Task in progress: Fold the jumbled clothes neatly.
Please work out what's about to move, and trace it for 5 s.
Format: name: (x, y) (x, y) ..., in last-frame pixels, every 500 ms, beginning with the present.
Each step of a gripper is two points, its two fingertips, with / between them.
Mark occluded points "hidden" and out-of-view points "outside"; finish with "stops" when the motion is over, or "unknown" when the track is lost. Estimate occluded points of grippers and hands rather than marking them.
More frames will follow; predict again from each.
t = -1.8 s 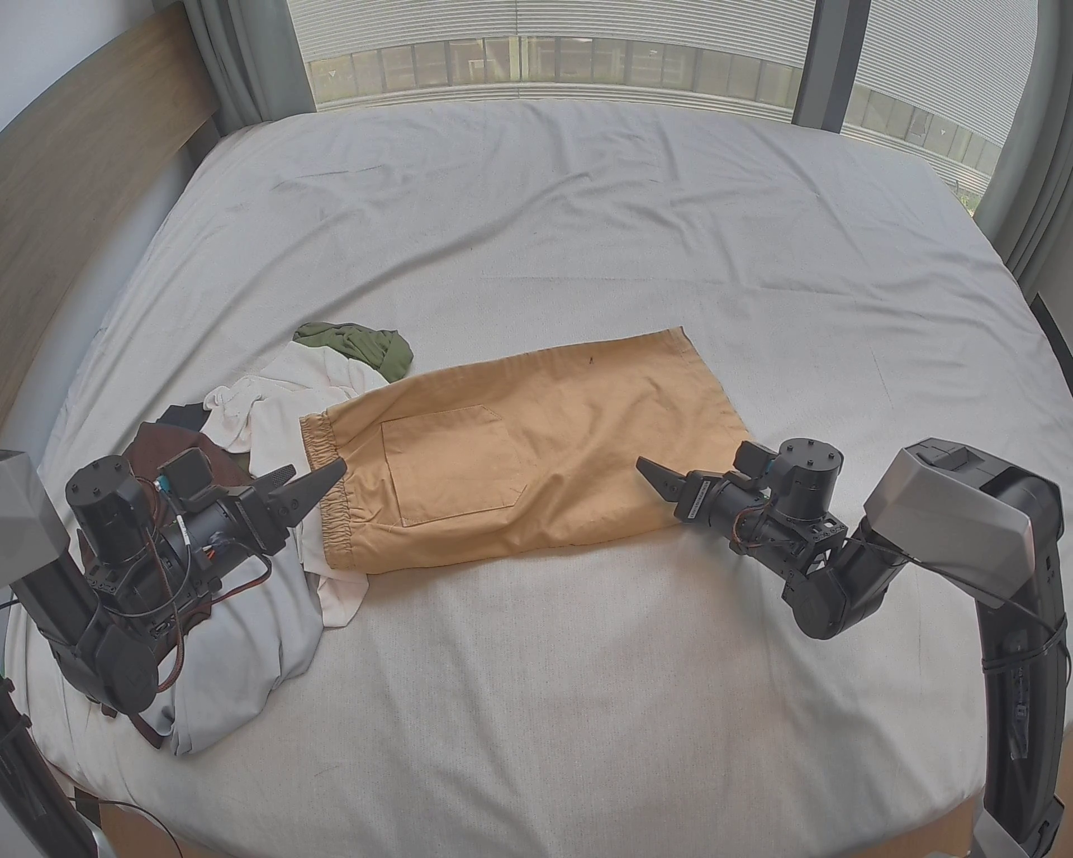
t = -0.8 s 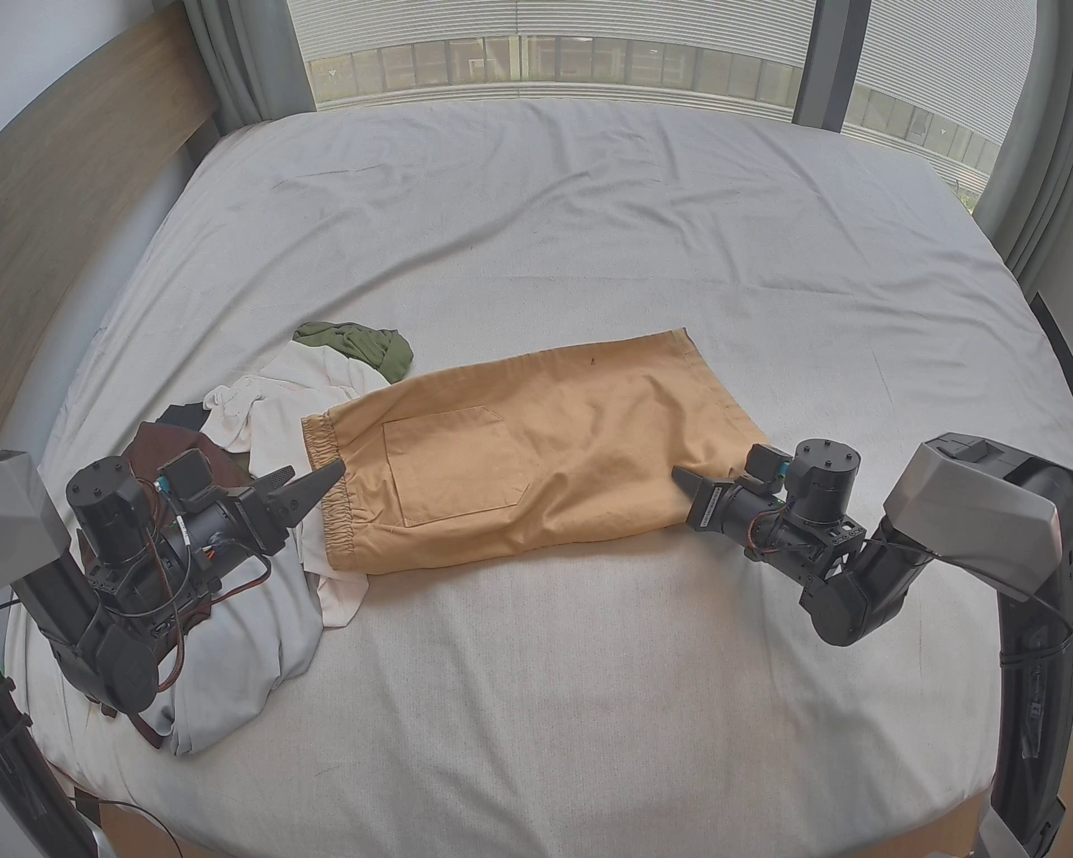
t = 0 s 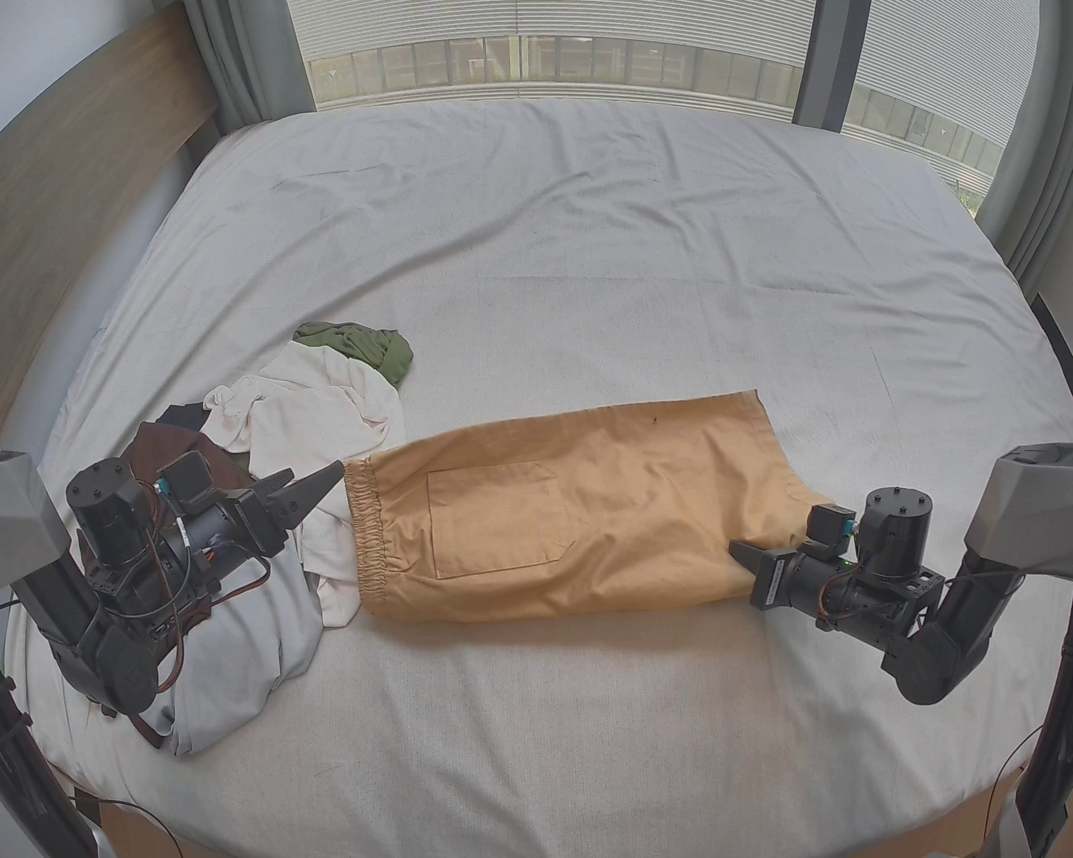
tan shorts: (592, 516) (639, 563) (642, 568) (642, 568) (642, 568) (642, 568) (642, 568) (642, 568) (642, 568) (637, 569) (582, 570)
robot's left gripper: (290, 472)/(338, 467) (287, 473)/(335, 468) (291, 477)/(338, 473) (305, 502)/(351, 502) (345, 564)/(394, 573) (373, 589)/(423, 601) (407, 611)/(457, 623) (451, 603)/(500, 601) (458, 591)/(506, 576) (468, 584)/(474, 581) (404, 572)/(410, 569)
robot's right gripper: (732, 539)/(736, 539) (790, 589)/(793, 589) (763, 634)/(820, 616) (703, 741)/(763, 700) (629, 740)/(691, 678) (640, 581)/(706, 537) (684, 516)/(747, 486) (682, 519)/(746, 489) (680, 525)/(744, 495) (676, 535)/(740, 505) (677, 539)/(741, 509)

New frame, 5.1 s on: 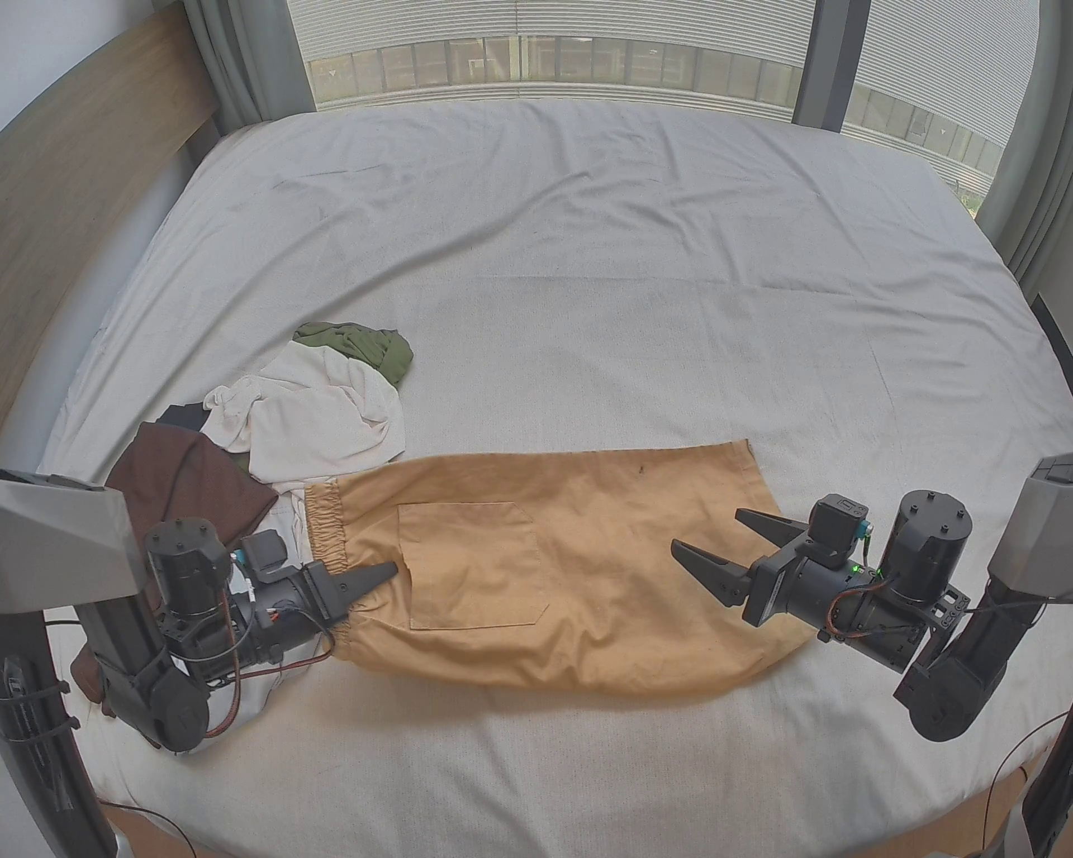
tan shorts: (568, 570) (521, 571) (560, 565) (608, 556) (632, 559) (640, 565) (640, 569) stops
robot's left gripper: (387, 569)/(392, 566) (336, 565)/(341, 562) (417, 531)/(423, 529) (532, 481)/(539, 480) (626, 502)/(634, 501) (648, 523)/(656, 522) (646, 529)/(658, 528) (604, 530)/(665, 523) (527, 495)/(589, 488) (372, 467)/(413, 458) (299, 489)/(336, 512)
robot's right gripper: (678, 539)/(741, 509) (672, 547)/(736, 516) (676, 536)/(739, 507) (703, 495)/(765, 474) (724, 461)/(783, 447) (729, 452)/(788, 440) (730, 451)/(789, 439) (730, 454)/(789, 441) (725, 463)/(784, 449) (718, 483)/(778, 466) (716, 523)/(780, 507)

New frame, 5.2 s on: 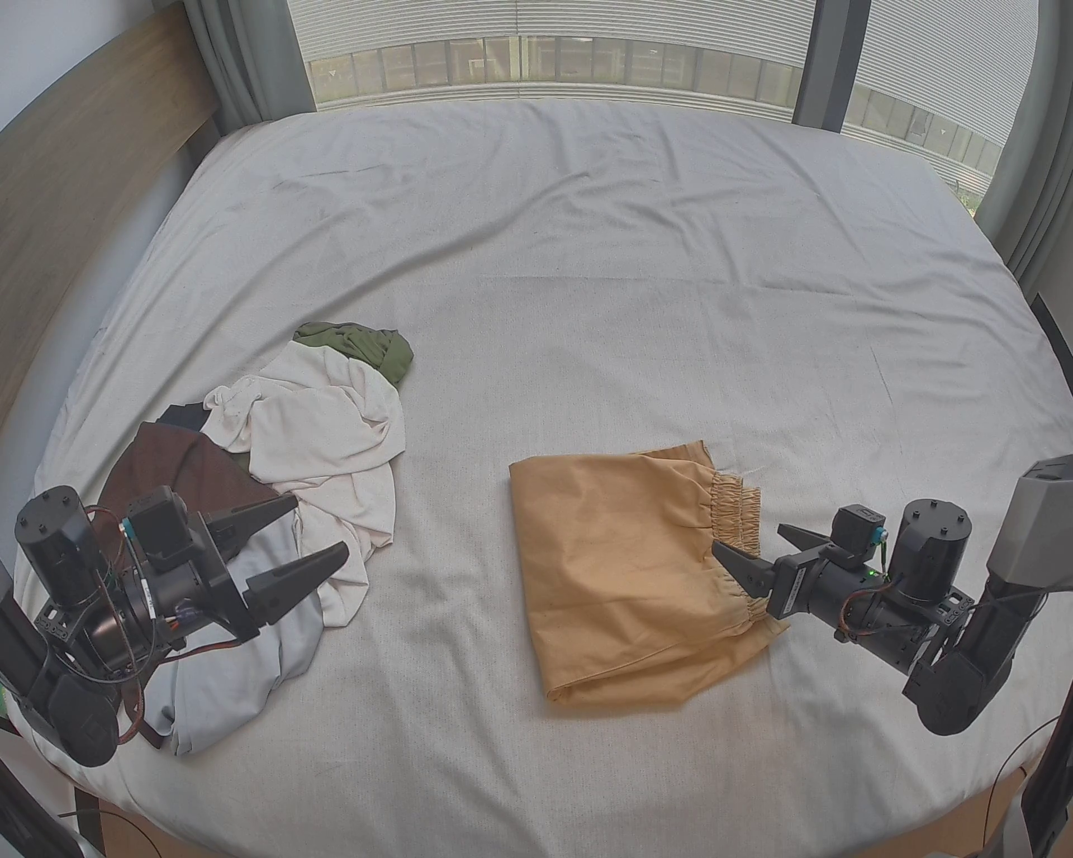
tan shorts: (640, 576) (640, 576) (639, 576) (635, 576) (630, 576) (624, 575) (611, 549) (594, 506) (573, 434) (560, 387) (561, 390)
robot's left gripper: (294, 500)/(342, 549) (309, 546)/(358, 600) (322, 568)/(370, 621) (321, 568)/(370, 621) (321, 570)/(369, 624) (320, 573)/(368, 626) (321, 578)/(372, 642) (320, 580)/(371, 643) (321, 583)/(372, 646) (323, 589)/(373, 650) (325, 596)/(375, 656)
robot's right gripper: (719, 538)/(783, 524) (735, 578)/(794, 579) (707, 603)/(759, 613) (683, 596)/(731, 612) (693, 602)/(712, 608) (670, 604)/(680, 605) (656, 540)/(665, 540) (631, 475)/(642, 478) (613, 347)/(625, 355) (584, 304)/(595, 311) (581, 276)/(591, 283)

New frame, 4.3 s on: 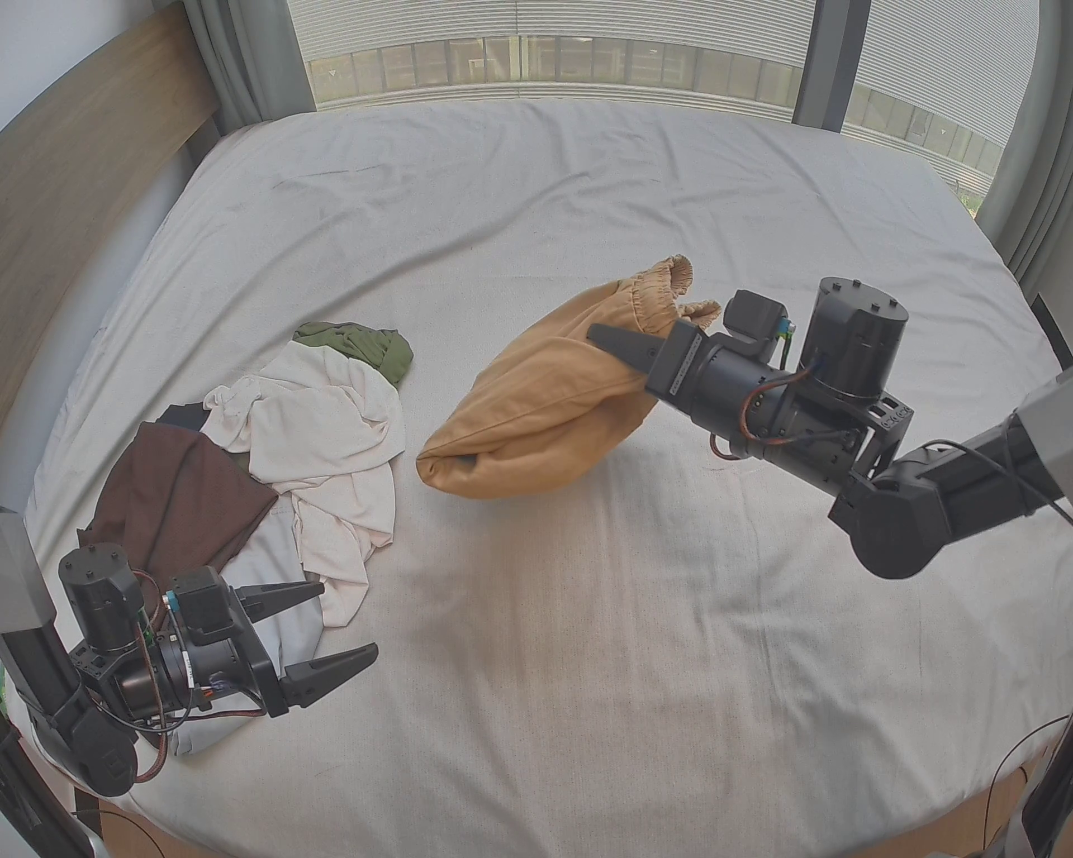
tan shorts: (560, 385) (561, 389) (561, 392) (566, 399) (575, 410) (577, 414) stops
robot's left gripper: (322, 586)/(373, 648) (324, 593)/(374, 654) (327, 601)/(377, 661) (327, 606)/(377, 665) (327, 609)/(377, 667) (327, 607)/(376, 666) (320, 578)/(369, 652) (291, 564)/(334, 663) (266, 658)/(301, 776) (191, 768)/outside (122, 751)/(181, 857)
robot's right gripper: (595, 324)/(606, 332) (581, 286)/(591, 294) (584, 300)/(595, 307) (608, 408)/(618, 412) (607, 428)/(630, 431) (613, 485)/(672, 477) (640, 539)/(703, 504) (751, 563)/(803, 513) (898, 559)/(933, 514) (1006, 644)/(1030, 594) (1014, 707)/(1056, 666)

